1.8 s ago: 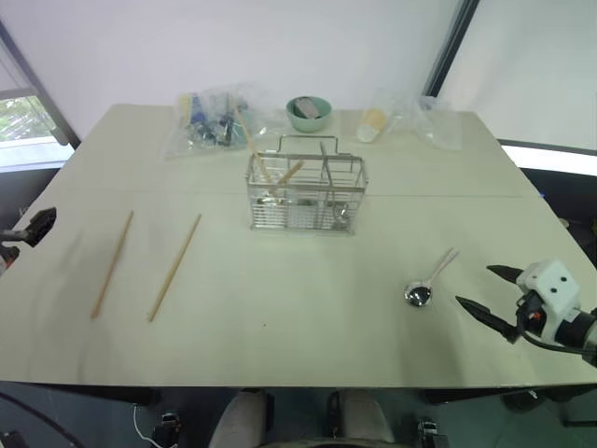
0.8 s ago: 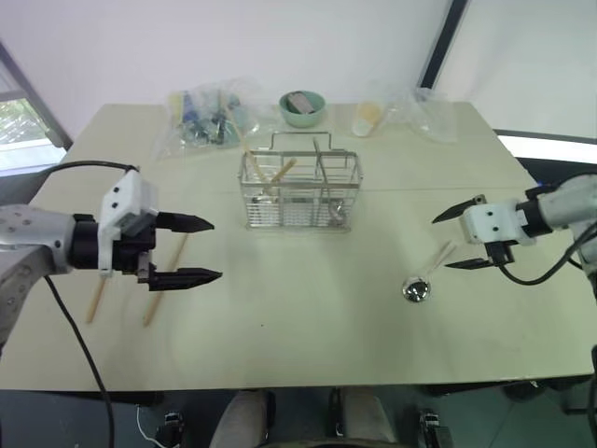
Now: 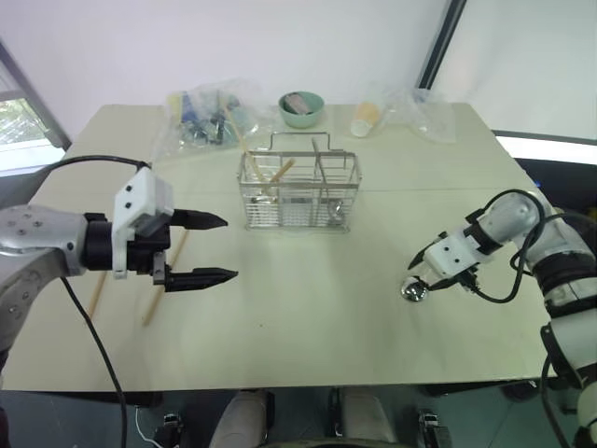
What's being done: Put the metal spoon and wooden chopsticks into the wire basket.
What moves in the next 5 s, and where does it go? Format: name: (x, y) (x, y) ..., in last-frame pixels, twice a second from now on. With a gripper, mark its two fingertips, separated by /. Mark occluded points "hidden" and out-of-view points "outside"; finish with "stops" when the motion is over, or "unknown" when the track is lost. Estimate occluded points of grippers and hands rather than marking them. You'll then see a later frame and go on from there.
metal spoon: (429, 281) (421, 269) (405, 226) (374, 136) (352, 145) (330, 154) (331, 176) (338, 178) (346, 179) stops
left gripper: (229, 224)/(239, 273) (226, 212)/(238, 260) (220, 196)/(235, 242) (214, 180)/(231, 223) (212, 167)/(232, 211) (210, 155)/(232, 199) (183, 171)/(200, 204) (151, 202)/(160, 222) (119, 232)/(120, 239) (137, 231)/(136, 238) (133, 234)/(133, 239)
right gripper: (408, 269)/(426, 289) (406, 265)/(411, 271) (391, 217)/(393, 223) (365, 117)/(362, 124) (344, 116)/(344, 123) (323, 114)/(326, 121) (331, 139)/(333, 159) (349, 163)/(344, 193) (367, 188)/(355, 227) (369, 188)/(357, 226) (375, 185)/(361, 222)

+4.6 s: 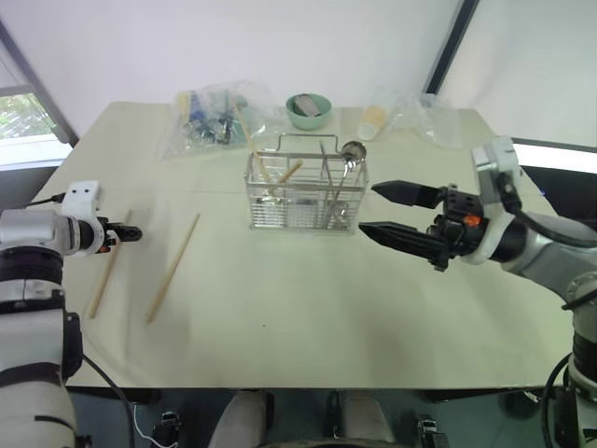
wooden chopstick: (112, 265) (118, 262) (118, 92) (248, 79) (256, 142) (257, 154) stops
wooden chopstick: (174, 268) (174, 268) (174, 268) (174, 268) hidden hidden (174, 268) (174, 268) (174, 268) (177, 250) (195, 173)
left gripper: (141, 231)/(139, 237) (132, 235)/(132, 239) (103, 62)/(106, 68) (238, 23)/(243, 27) (258, 58)/(293, 63) (243, 106)/(270, 112) (215, 176)/(218, 183) (206, 215)/(204, 222) (197, 227)/(196, 232) (194, 211)/(193, 215) (189, 119)/(190, 123)
right gripper: (370, 188)/(358, 225) (376, 185)/(362, 221) (379, 185)/(365, 219) (381, 189)/(363, 222) (388, 184)/(368, 214) (382, 195)/(364, 229) (371, 216)/(358, 258) (369, 220)/(357, 264) (369, 217)/(355, 261) (370, 214)/(355, 257) (373, 207)/(357, 248)

